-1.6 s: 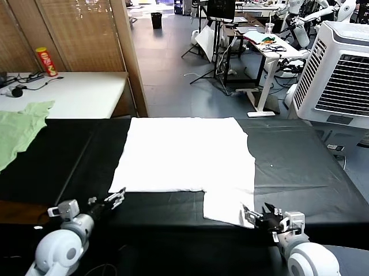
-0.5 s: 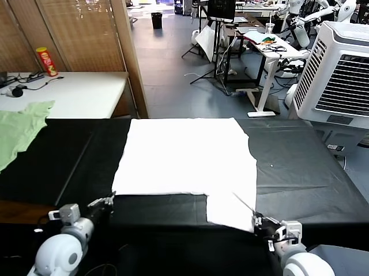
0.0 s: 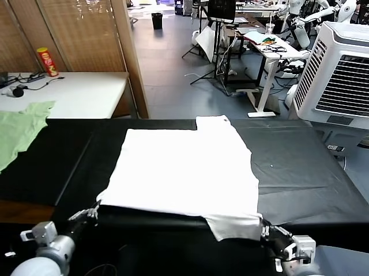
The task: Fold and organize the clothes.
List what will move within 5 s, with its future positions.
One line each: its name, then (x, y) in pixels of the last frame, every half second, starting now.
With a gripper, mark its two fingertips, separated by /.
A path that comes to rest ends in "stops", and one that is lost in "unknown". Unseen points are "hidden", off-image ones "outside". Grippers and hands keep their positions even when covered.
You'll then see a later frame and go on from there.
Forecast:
white printed T-shirt: (186, 172) (186, 164) (186, 158) (187, 157) (187, 156) (187, 156) (186, 163) (185, 173) stops
robot's left gripper: (101, 201)/(103, 201) (110, 173)/(112, 173) (113, 164)/(115, 164) (108, 165)/(115, 164) (99, 176)/(119, 174) (108, 181)/(118, 180) (109, 190)/(110, 190) (104, 205)/(106, 205) (91, 200)/(114, 200) (92, 197)/(114, 196) (93, 178)/(115, 176)
robot's right gripper: (260, 202)/(258, 202) (257, 169)/(255, 169) (249, 161)/(247, 161) (254, 163)/(242, 165) (258, 182)/(238, 186) (248, 188)/(243, 189) (256, 201)/(255, 202) (264, 214)/(256, 215) (278, 199)/(254, 202) (278, 180)/(254, 183) (274, 162)/(252, 164)

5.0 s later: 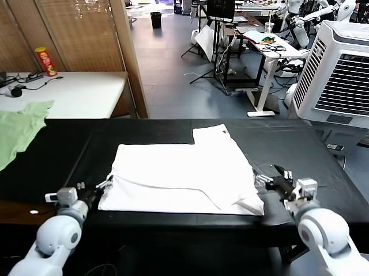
white printed T-shirt: (185, 176) (185, 176) (185, 176) (185, 176) (185, 176) (183, 176) (182, 182) (181, 189) stops
robot's left gripper: (93, 178)/(115, 176) (99, 163)/(119, 161) (112, 149)/(130, 147) (114, 148)/(132, 147) (125, 148)/(126, 148) (118, 143)/(120, 143) (111, 163)/(112, 163) (108, 178)/(110, 178) (102, 182)/(110, 183) (98, 176)/(119, 176) (104, 177)/(123, 174)
robot's right gripper: (274, 162)/(252, 164) (261, 144)/(242, 146) (248, 134)/(230, 135) (238, 136)/(222, 137) (226, 139)/(225, 139) (234, 133)/(233, 133) (250, 159)/(248, 159) (248, 184)/(246, 185) (257, 184)/(244, 187) (271, 167)/(250, 168) (254, 168)/(239, 168)

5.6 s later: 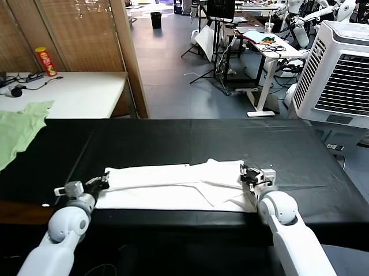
white printed T-shirt: (177, 187) (176, 185) (176, 185) (174, 185) (155, 184) (156, 183) (158, 183) (161, 183) (161, 183) (161, 183) (158, 183)
robot's left gripper: (109, 173)/(111, 172) (99, 167)/(112, 164) (99, 181)/(118, 177) (108, 187)/(116, 186) (91, 180)/(93, 181) (81, 173)/(84, 173) (160, 177)/(163, 177) (186, 174)/(188, 174) (190, 171)/(207, 168) (141, 164)/(162, 164) (131, 169)/(150, 167)
robot's right gripper: (241, 165)/(240, 165) (255, 165)/(238, 166) (261, 165)/(240, 167) (263, 162)/(242, 165) (267, 160)/(246, 162) (263, 163)/(242, 165) (265, 166)/(243, 168) (263, 168)/(241, 170) (245, 168)/(225, 172) (212, 173)/(194, 181) (219, 172)/(200, 178)

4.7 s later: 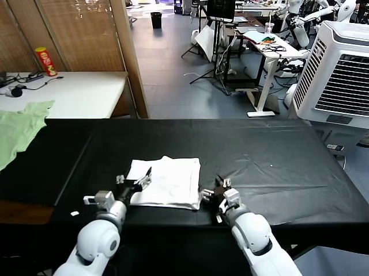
white printed T-shirt: (161, 183) (156, 182) (151, 182) (146, 182) (97, 168) (102, 164) (134, 185) (134, 185) (138, 183) (165, 174) (165, 174)
robot's left gripper: (134, 168)/(155, 168) (127, 172)/(146, 168) (128, 182)/(138, 178) (120, 179)/(122, 178) (66, 153)/(69, 153) (101, 156)/(103, 156) (159, 174)/(172, 180) (141, 167)/(164, 175) (130, 170)/(154, 177) (120, 177)/(145, 181) (112, 187)/(136, 188)
robot's right gripper: (216, 175)/(197, 184) (224, 169)/(204, 174) (228, 166)/(208, 170) (234, 166)/(213, 170) (236, 167)/(216, 170) (235, 172)/(214, 175) (218, 180)/(199, 184) (188, 182)/(169, 184) (176, 177)/(171, 177) (199, 158)/(196, 159) (239, 167)/(217, 170)

